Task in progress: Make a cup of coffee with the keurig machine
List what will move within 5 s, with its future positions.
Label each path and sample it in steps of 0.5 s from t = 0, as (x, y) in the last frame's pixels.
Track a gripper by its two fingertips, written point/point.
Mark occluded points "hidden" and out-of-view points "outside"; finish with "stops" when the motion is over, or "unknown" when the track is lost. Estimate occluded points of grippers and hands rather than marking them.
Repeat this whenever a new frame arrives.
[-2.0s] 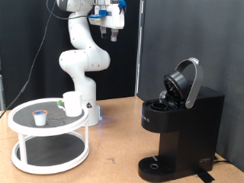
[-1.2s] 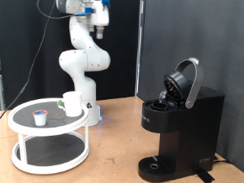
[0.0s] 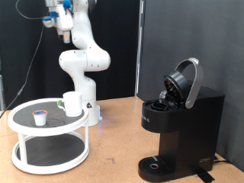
gripper: (62, 40)/(66, 42) (45, 42)/(47, 44) (41, 43)/(46, 46) (31, 57)/(36, 60) (26, 72)/(29, 78) (30, 79)/(34, 85) (33, 90)/(38, 96) (36, 101)/(40, 108) (37, 107)/(42, 114) (37, 109)/(42, 116) (38, 111)/(42, 119)

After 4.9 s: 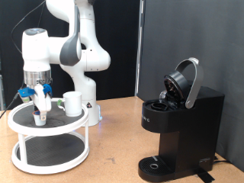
white coffee pod: (40, 117) (40, 117) (40, 117) (38, 110) (43, 105) (64, 95) (77, 93) (101, 83) (123, 71) (140, 62) (147, 65)
gripper: (37, 111)/(42, 118) (38, 112)/(43, 120) (39, 114)/(41, 118) (37, 107)/(40, 111) (39, 102)/(41, 106) (61, 93)/(64, 95) (74, 90)/(78, 92) (97, 82)/(101, 82) (119, 69)/(123, 69) (136, 61)/(141, 61) (142, 62)/(146, 62)

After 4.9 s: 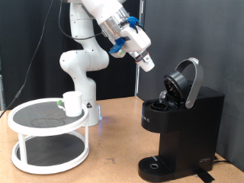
white coffee pod: (146, 63) (151, 77) (156, 91) (157, 100) (158, 101) (158, 102) (158, 102) (159, 102) (159, 106) stops
gripper: (141, 61)/(146, 61) (147, 74)/(152, 76) (151, 88)/(157, 90) (153, 98)/(159, 101) (154, 102)/(160, 105) (152, 99)/(163, 104) (146, 90)/(158, 94) (147, 94)/(159, 99) (154, 95)/(165, 100) (143, 89)/(153, 92) (147, 79)/(156, 81)

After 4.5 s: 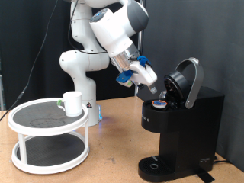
black Keurig lid with silver handle: (183, 83) (183, 83) (183, 83) (183, 83) (183, 83) (183, 83) (183, 83) (183, 83) (183, 83) (180, 84) (176, 86)
gripper: (143, 89)/(153, 92) (147, 79)/(156, 81) (150, 55)/(158, 53) (156, 49)/(165, 47) (176, 44)/(187, 44) (195, 40)/(209, 38) (209, 40)/(225, 39) (210, 49)/(222, 49) (200, 60)/(202, 60) (194, 59)/(194, 59) (185, 59)/(185, 59)

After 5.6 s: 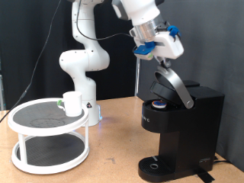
black Keurig lid with silver handle: (171, 88) (169, 93) (167, 99) stops
gripper: (166, 66)/(166, 66) (154, 76)/(154, 76) (143, 94)/(143, 94) (141, 102)/(141, 102) (143, 99)/(143, 99) (140, 87)/(140, 87) (136, 82)/(136, 82) (116, 77)/(116, 77) (111, 74)/(111, 74) (94, 68)/(94, 68) (76, 63)/(76, 63)

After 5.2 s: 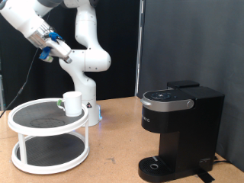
gripper: (70, 62)/(70, 62) (63, 61)/(63, 61) (60, 67)/(60, 67) (58, 76)/(62, 78) (61, 87)/(68, 90) (62, 91)/(70, 95) (61, 94)/(68, 98) (61, 98)/(67, 103) (61, 100)/(67, 105) (62, 102)/(65, 104) (63, 104)/(63, 104)

